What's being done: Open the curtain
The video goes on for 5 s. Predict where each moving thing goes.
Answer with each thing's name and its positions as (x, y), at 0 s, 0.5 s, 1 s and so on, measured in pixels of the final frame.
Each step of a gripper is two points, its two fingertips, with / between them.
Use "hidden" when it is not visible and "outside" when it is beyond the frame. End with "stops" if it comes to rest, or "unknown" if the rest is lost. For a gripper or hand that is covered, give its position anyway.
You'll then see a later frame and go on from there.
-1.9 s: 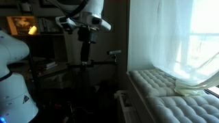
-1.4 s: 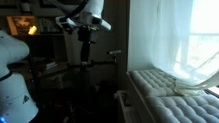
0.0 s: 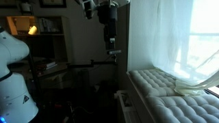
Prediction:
gripper: (113, 49)/(108, 50) (124, 45)/(118, 46) (138, 39)/(129, 42) (155, 28)/(142, 32) (157, 27)/(143, 32) (156, 22)/(142, 28) (163, 34)/(149, 37) (176, 47)/(159, 47) (195, 47)/(174, 47) (197, 60)/(176, 55) (207, 59)/(187, 53)

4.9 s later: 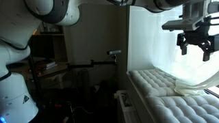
gripper: (205, 61)/(185, 55) (218, 55)/(200, 49) outside/(207, 55) (207, 60)/(188, 52) (205, 60)/(186, 52) outside/(205, 49) outside outside/(218, 63) outside/(213, 69) (207, 70)/(205, 70) (200, 70)/(199, 69)

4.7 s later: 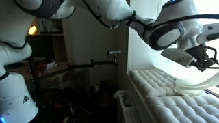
gripper: (204, 70)/(202, 69) (197, 75)/(190, 72) (199, 81)/(186, 74) (215, 74)/(193, 65) outside/(204, 63) outside/(215, 62) outside outside (209, 57)/(208, 56) (194, 51)/(193, 51) (185, 43)/(184, 43)

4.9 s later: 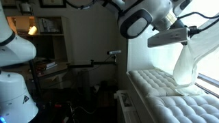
white sheer curtain: (184, 42) (183, 42) (181, 41) (181, 40) (181, 40) (171, 41) (161, 42) (155, 49) (150, 58) (153, 61) (155, 55)
gripper: (187, 44)/(186, 44) (171, 38)/(171, 38) (167, 29)/(167, 29) (173, 22)/(172, 22) (173, 14)/(173, 14) outside outside outside outside outside outside

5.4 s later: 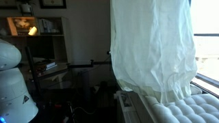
white sheer curtain: (154, 49) (132, 52) (134, 61) (151, 60) (160, 57) (166, 55) (166, 55) (166, 55) (167, 56) (173, 61) (178, 64)

